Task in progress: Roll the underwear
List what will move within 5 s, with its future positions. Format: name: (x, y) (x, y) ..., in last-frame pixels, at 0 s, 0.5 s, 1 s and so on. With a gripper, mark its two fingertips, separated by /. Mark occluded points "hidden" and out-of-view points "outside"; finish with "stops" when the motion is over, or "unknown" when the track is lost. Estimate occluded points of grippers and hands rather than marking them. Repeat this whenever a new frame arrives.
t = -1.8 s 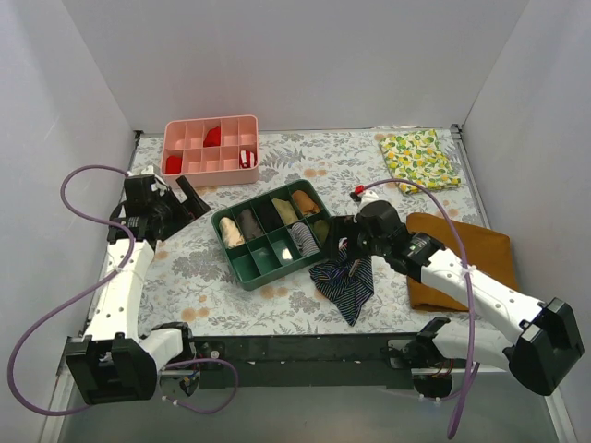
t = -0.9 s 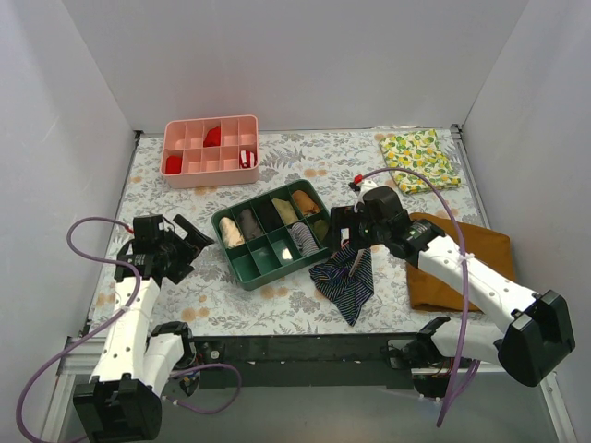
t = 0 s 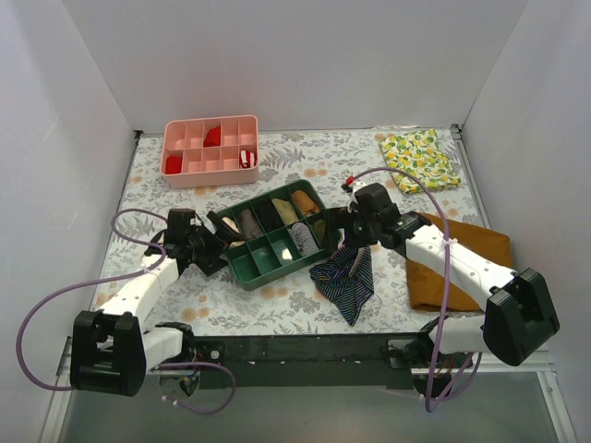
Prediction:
green compartment tray: (274, 234) (300, 215) (323, 197) (336, 186) (334, 183) (326, 169) (321, 159) stops
robot's left gripper: (227, 262)/(245, 237) (247, 241)/(267, 218) (277, 214)/(298, 194) (283, 186)/(306, 170) (257, 173)/(284, 160) (245, 206)/(274, 194) (243, 209)/(271, 196) (240, 213)/(269, 200) (241, 225)/(269, 213) (249, 241)/(276, 229) (261, 261)/(287, 252)
robot's right gripper: (322, 245)/(348, 240) (320, 236)/(346, 234) (316, 235)/(340, 232) (315, 230)/(340, 226) (334, 227)/(360, 222) (317, 209)/(341, 202) (288, 203)/(311, 198) (277, 203)/(297, 196) (321, 231)/(346, 224) (353, 258)/(381, 260) (353, 269)/(371, 270)

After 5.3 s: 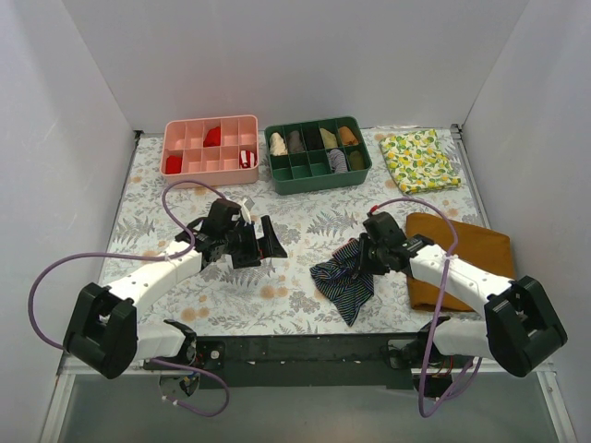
navy striped underwear: (346, 279) (342, 277) (280, 253) (290, 265) (300, 263) (313, 254) (314, 255) (314, 254) (315, 252) stops
robot's left gripper: (261, 263)/(287, 254) (258, 261)/(285, 253) (227, 241)/(255, 227) (230, 248)/(259, 234) (244, 250)/(272, 240) (265, 258)/(293, 254) (307, 273)/(335, 280) (320, 279)/(348, 287) (327, 290)/(351, 299) (334, 289)/(346, 293) (324, 285)/(327, 286)
robot's right gripper: (356, 269)/(361, 270) (341, 253)/(341, 253) (284, 235)/(284, 235) (316, 241)/(316, 241) (350, 229)/(350, 229) (365, 227)/(365, 227) (365, 236)/(365, 236) (367, 236)/(367, 236) (369, 236)/(369, 236) (370, 239)/(370, 239) (365, 238)/(365, 238)

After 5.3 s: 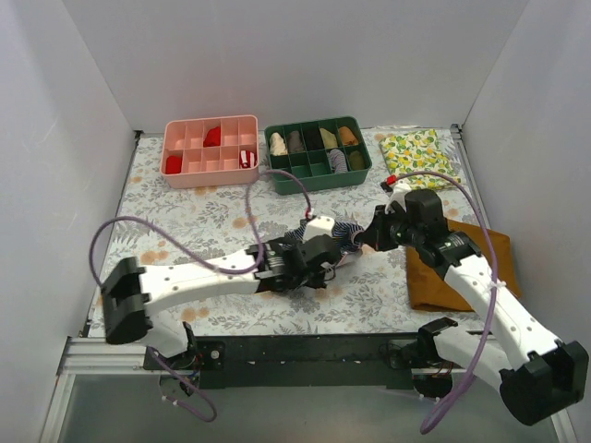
navy striped underwear: (321, 251) (317, 264) (303, 258) (300, 248) (307, 236) (307, 236) (307, 236) (307, 236) (307, 236) (306, 243) (306, 262)
robot's left gripper: (320, 273)/(323, 274) (280, 262)/(283, 262) (251, 256)/(256, 255) (255, 218)/(259, 217) (233, 208)/(255, 202) (254, 235)/(275, 230) (252, 263)/(270, 258) (259, 263)/(270, 260) (268, 258)/(276, 257) (261, 260)/(263, 260) (244, 269)/(247, 268)
robot's right gripper: (360, 237)/(360, 237) (350, 240)/(350, 240) (346, 238)/(346, 238) (335, 220)/(335, 220) (335, 197)/(355, 196) (349, 238)/(365, 239) (348, 251)/(362, 253) (344, 251)/(355, 254) (344, 250)/(352, 252) (348, 248)/(348, 248) (354, 261)/(354, 261)

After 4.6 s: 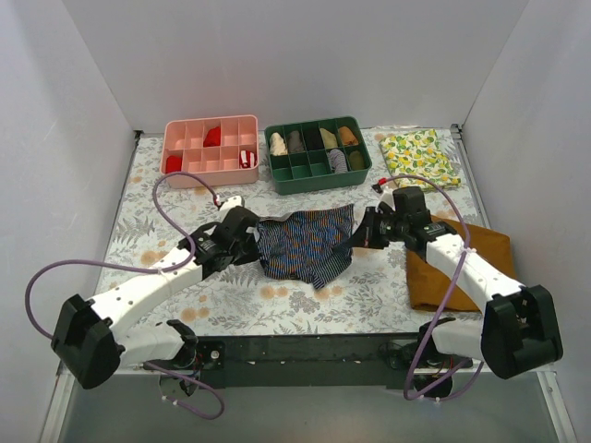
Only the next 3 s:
navy striped underwear: (306, 245) (306, 265) stops
robot's left gripper: (255, 252)/(257, 251) (235, 285)/(238, 284) (221, 268)/(252, 257) (247, 246)/(268, 240) stops
robot's right gripper: (347, 242)/(347, 242) (366, 279)/(366, 279) (368, 258)/(377, 260) (346, 229)/(357, 232) (347, 228)/(358, 233) (345, 223)/(354, 228) (347, 224)/(347, 224)

